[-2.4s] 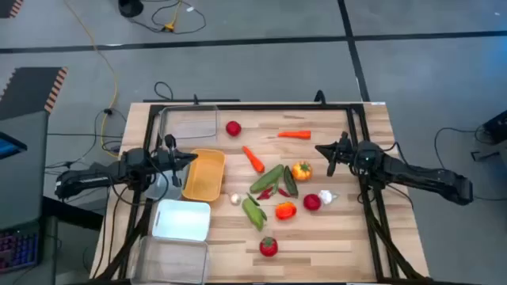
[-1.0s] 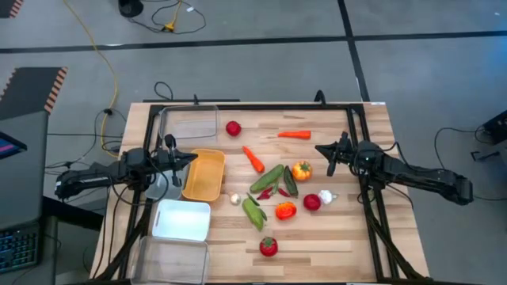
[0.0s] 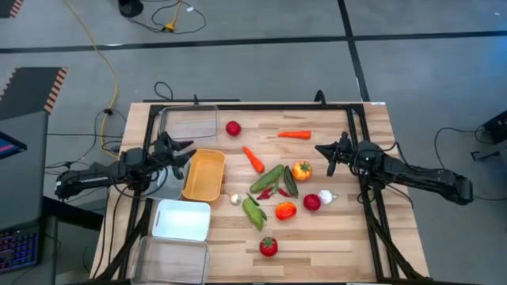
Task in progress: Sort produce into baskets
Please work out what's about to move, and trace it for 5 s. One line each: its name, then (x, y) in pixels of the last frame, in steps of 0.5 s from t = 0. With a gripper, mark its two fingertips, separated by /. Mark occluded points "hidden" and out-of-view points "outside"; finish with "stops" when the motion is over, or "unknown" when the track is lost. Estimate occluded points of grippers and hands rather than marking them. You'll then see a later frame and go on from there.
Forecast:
orange carrot: (253, 160) (253, 160) (253, 160) (253, 160) (253, 160) (253, 160) (250, 161) (237, 160) (220, 157) (203, 159) (188, 169)
robot's left gripper: (194, 143)/(197, 151) (189, 132)/(195, 145) (218, 133)/(222, 149) (248, 141)/(246, 157) (255, 151)/(250, 161) (258, 157)/(253, 166) (259, 160)/(254, 168) (258, 156)/(255, 162) (235, 152)/(233, 158) (204, 154)/(205, 160) (177, 164)/(181, 169)

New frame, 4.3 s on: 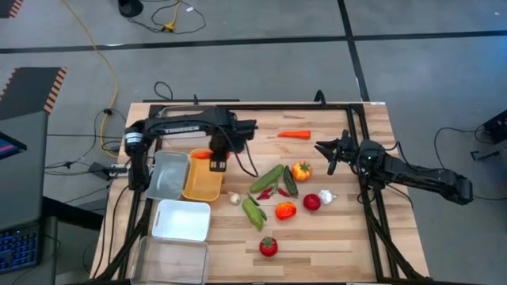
orange carrot: (209, 155) (194, 165) (179, 175) (168, 183) (172, 186) stops
orange carrot: (295, 135) (295, 135) (295, 135) (295, 135) (295, 135) (295, 135) (295, 135) (288, 135) (275, 136) (262, 139) (253, 141)
robot's left gripper: (218, 153)/(218, 159) (187, 160)/(190, 166) (170, 168)/(175, 174) (168, 170)/(176, 178) (172, 169)/(180, 178) (175, 169)/(183, 178) (176, 168)/(183, 177) (182, 164)/(189, 173) (221, 138)/(224, 151) (244, 133)/(247, 147) (250, 132)/(253, 145)
robot's right gripper: (314, 146)/(316, 142) (315, 146)/(316, 142) (315, 142)/(317, 139) (316, 136)/(322, 127) (309, 131)/(316, 122) (299, 134)/(304, 124) (298, 140)/(302, 130) (300, 140)/(302, 135) (288, 142)/(289, 135) (263, 144)/(264, 136) (257, 146)/(257, 139)

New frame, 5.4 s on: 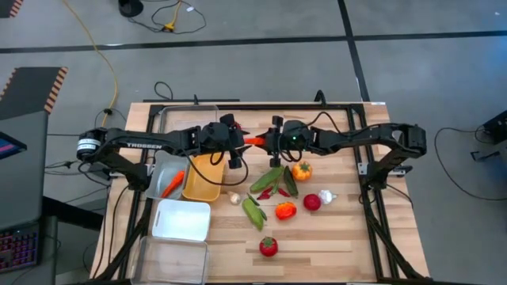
orange carrot: (252, 141) (252, 140) (226, 146) (200, 155) (182, 170) (173, 175) stops
robot's left gripper: (250, 134)/(252, 144) (251, 138)/(251, 141) (239, 140)/(239, 143) (195, 151)/(196, 155) (178, 161)/(179, 165) (165, 169)/(168, 174) (160, 167)/(166, 176) (166, 167)/(171, 175) (168, 167)/(173, 175) stops
robot's right gripper: (255, 145)/(256, 137) (255, 145)/(256, 136) (257, 148)/(258, 135) (258, 149)/(259, 137) (259, 150)/(260, 137) (259, 150)/(260, 137) (263, 156)/(263, 144) (277, 173)/(273, 161) (277, 177)/(272, 166) (279, 180)/(274, 170) (274, 176)/(270, 168)

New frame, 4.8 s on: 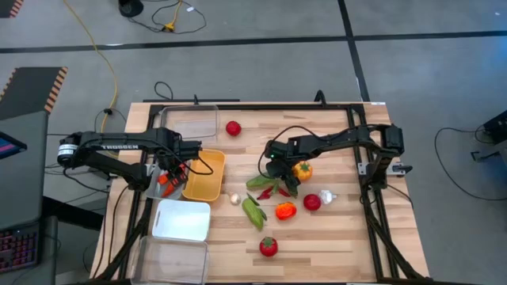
green cucumber: (265, 179) (250, 167) (235, 158) (233, 155) (230, 158) (217, 160) (203, 170) (205, 175) stops
robot's left gripper: (169, 167)/(174, 175) (171, 161)/(176, 170) (199, 151)/(203, 160) (212, 152)/(213, 162) (204, 146)/(205, 157) (194, 136)/(197, 147) (183, 127)/(187, 138) (182, 128)/(186, 139) (194, 135)/(196, 146) (227, 158)/(225, 169) (249, 188)/(245, 199)
robot's right gripper: (277, 177)/(274, 170) (263, 166)/(259, 158) (246, 156)/(243, 148) (243, 155)/(241, 145) (244, 160)/(241, 151) (229, 161)/(226, 152) (214, 171)/(211, 163) (212, 175)/(208, 164) (223, 166)/(221, 152) (257, 148)/(259, 135) (278, 148)/(282, 136)

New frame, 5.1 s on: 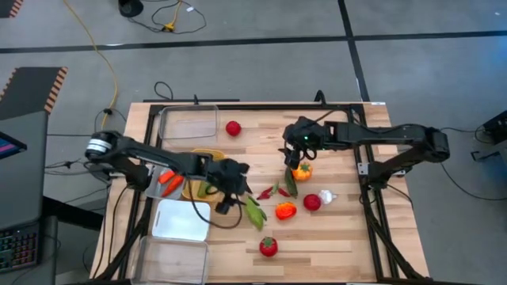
light green cucumber: (253, 214) (253, 214) (253, 214) (253, 214) (253, 214) (253, 214) (253, 211) (250, 205) (231, 190) (212, 184) (209, 183)
robot's left gripper: (252, 195)/(247, 205) (257, 207)/(252, 216) (257, 204)/(253, 213) (257, 204)/(251, 216) (255, 202)/(247, 213) (254, 202)/(247, 213) (253, 203)/(247, 211) (248, 195)/(243, 202) (223, 179)/(220, 188) (197, 171)/(196, 180) (191, 166)/(191, 180)
robot's right gripper: (278, 150)/(283, 137) (274, 159)/(277, 147) (273, 161)/(276, 149) (273, 161)/(276, 148) (273, 161)/(276, 148) (273, 161)/(276, 148) (273, 161)/(276, 148) (273, 161)/(276, 149) (273, 161)/(276, 149) (273, 161)/(276, 149) (272, 169)/(275, 156)

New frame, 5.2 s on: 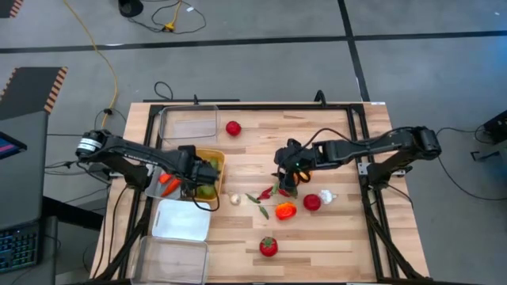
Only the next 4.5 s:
robot's left gripper: (191, 165)/(191, 179) (221, 178)/(222, 192) (234, 182)/(233, 197) (236, 188)/(235, 202) (237, 192)/(235, 205) (236, 195)/(235, 203) (231, 201)/(230, 208) (201, 241)/(200, 249) (183, 255)/(184, 266) (187, 249)/(186, 265)
robot's right gripper: (272, 175)/(275, 162) (274, 196)/(276, 182) (277, 207)/(277, 193) (277, 207)/(277, 193) (277, 207)/(277, 193) (277, 207)/(277, 193) (277, 207)/(277, 193) (277, 207)/(277, 193) (277, 207)/(277, 193) (294, 193)/(297, 179)

